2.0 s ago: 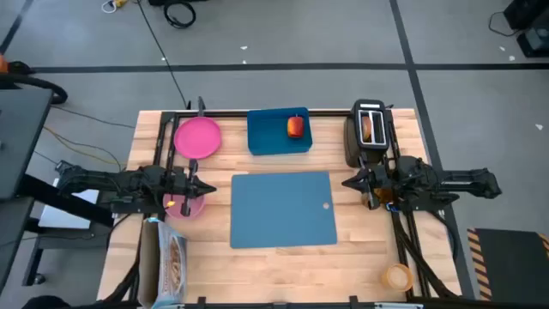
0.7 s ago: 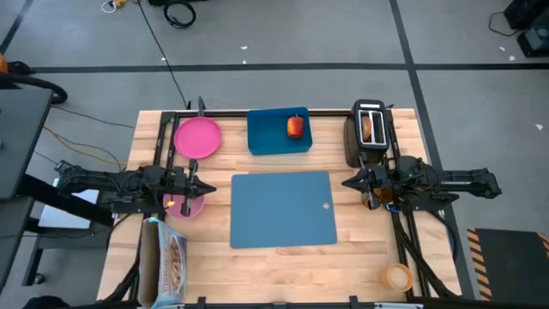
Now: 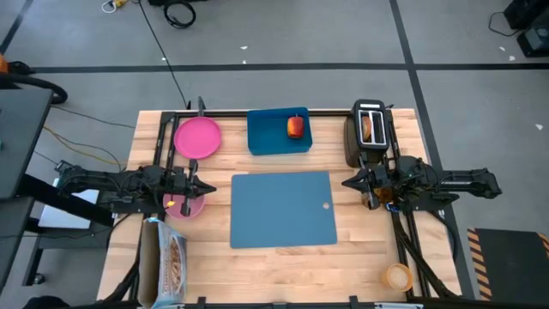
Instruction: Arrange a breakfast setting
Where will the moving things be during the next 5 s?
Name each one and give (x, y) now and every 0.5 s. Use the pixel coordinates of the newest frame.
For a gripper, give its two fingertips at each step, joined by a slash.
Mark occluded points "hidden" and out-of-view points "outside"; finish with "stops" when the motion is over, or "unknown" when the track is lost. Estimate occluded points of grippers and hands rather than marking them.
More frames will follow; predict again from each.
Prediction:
robot's left gripper: (217, 189)/(216, 190) (217, 189)/(216, 190) (217, 189)/(216, 190) (217, 189)/(216, 190) (217, 189)/(216, 190) (217, 189)/(216, 190) (217, 189)/(216, 190) (215, 183)/(214, 184) (217, 199)/(217, 199) (202, 212)/(203, 213) (197, 203)/(205, 211)

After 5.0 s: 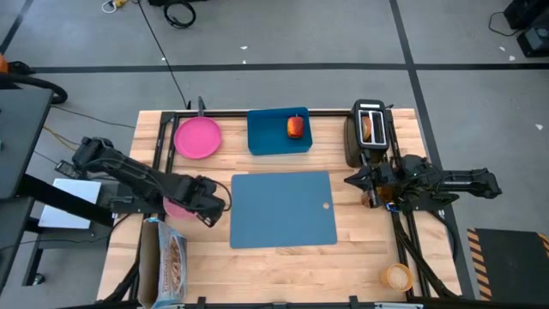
light pink bowl: (184, 199) (184, 199) (186, 198) (254, 191) (283, 194) (283, 199) (284, 202) stops
magenta plate: (197, 137) (197, 137) (197, 137) (197, 137) (197, 137) (197, 137) (197, 137) (197, 137) (197, 137) (197, 137) (203, 149)
robot's left gripper: (197, 203)/(205, 211) (197, 209)/(204, 214) (200, 212)/(201, 212) (258, 211)/(258, 212) (279, 217)/(279, 218) (272, 219)/(272, 220) (266, 215)/(264, 223) (223, 173)/(226, 181) (210, 154)/(216, 159) (205, 154)/(209, 158) (208, 158)/(209, 158)
robot's right gripper: (344, 179)/(344, 179) (347, 179)/(347, 179) (353, 183)/(353, 182) (336, 189)/(336, 188) (328, 200)/(328, 199) (324, 203)/(323, 200) (322, 207)/(321, 198) (324, 212)/(322, 203) (319, 212)/(318, 203) (314, 213)/(314, 205) (314, 212)/(314, 203)

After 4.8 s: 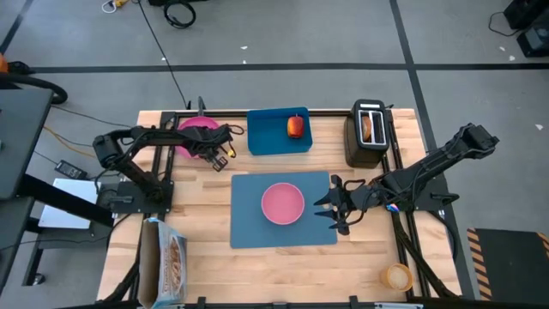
magenta plate: (197, 137) (211, 168) (225, 198) (235, 227) (248, 241) stops
robot's left gripper: (209, 154)/(209, 155) (212, 167)/(212, 167) (219, 217)/(219, 218) (227, 252)/(227, 253) (235, 263)/(234, 266) (236, 258)/(235, 261) (238, 256)/(237, 261) (251, 238)/(250, 243) (258, 226)/(257, 231) (267, 208)/(267, 213) (275, 208)/(275, 213)
robot's right gripper: (314, 213)/(313, 205) (314, 202)/(313, 193) (312, 190)/(313, 182) (315, 191)/(315, 181) (312, 201)/(312, 191) (309, 215)/(309, 206) (308, 216)/(308, 207) (306, 211)/(308, 204) (314, 206)/(315, 198) (342, 193)/(344, 185) (379, 208)/(383, 196)

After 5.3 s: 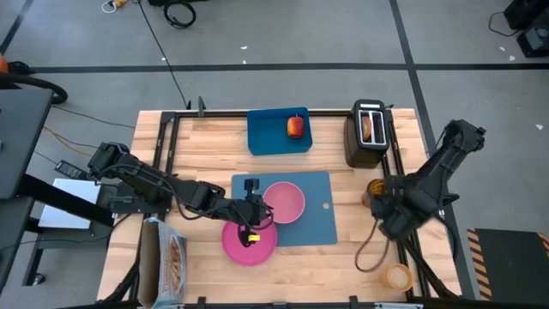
robot's right gripper: (388, 214)/(388, 201) (390, 218)/(389, 206) (394, 214)/(394, 204) (392, 208)/(392, 197) (393, 206)/(395, 193) (392, 206)/(393, 195) (393, 205)/(394, 196) (388, 206)/(389, 197) (384, 202)/(384, 194) (378, 192)/(380, 181) (377, 182)/(389, 175)

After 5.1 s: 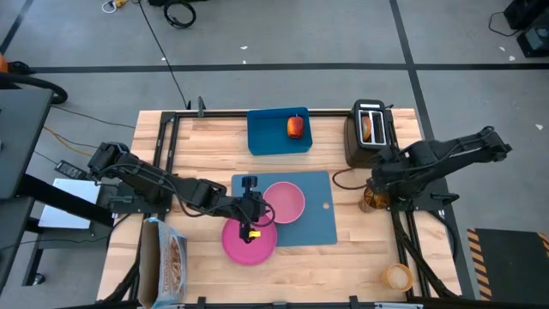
purple metallic spoon: (373, 195) (373, 195) (373, 195) (373, 195) (371, 195) (358, 199) (346, 202) (333, 207) (318, 218) (303, 230) (307, 211)
robot's left gripper: (269, 205)/(269, 210) (266, 205)/(265, 210) (265, 205)/(264, 210) (265, 206)/(264, 211) (264, 206)/(264, 211) (265, 206)/(264, 211) (280, 213)/(279, 218) (307, 221)/(303, 233) (314, 231)/(307, 243) (307, 240)/(306, 241) (315, 220)/(315, 221)
robot's right gripper: (377, 183)/(390, 176) (368, 178)/(386, 174) (370, 179)/(384, 179) (369, 177)/(381, 176) (372, 175)/(382, 174) (369, 168)/(378, 166) (357, 164)/(363, 158) (330, 216)/(327, 203) (312, 245)/(306, 233) (306, 238)/(300, 226) (324, 220)/(317, 198)

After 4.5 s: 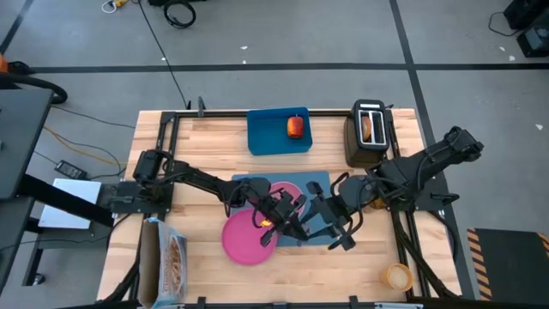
purple metallic spoon: (303, 230) (307, 211) (312, 191) (316, 176) (316, 176) (319, 177) (323, 193) (327, 211) (323, 212) (319, 209) (319, 209)
robot's left gripper: (307, 240)/(306, 241) (315, 220)/(315, 221) (321, 181)/(321, 182) (320, 177)/(320, 177) (320, 178)/(320, 178) (320, 183)/(319, 191) (292, 187)/(294, 198) (262, 191)/(263, 203) (253, 220)/(250, 234) (249, 230)/(245, 243) (249, 230)/(245, 243)
robot's right gripper: (306, 238)/(300, 226) (324, 220)/(317, 198) (326, 211)/(328, 196) (313, 196)/(315, 189) (314, 195)/(314, 194) (316, 200)/(316, 200) (321, 218)/(322, 218) (321, 241)/(321, 242) (316, 239)/(316, 239) (315, 234)/(316, 234) (314, 231)/(315, 232)

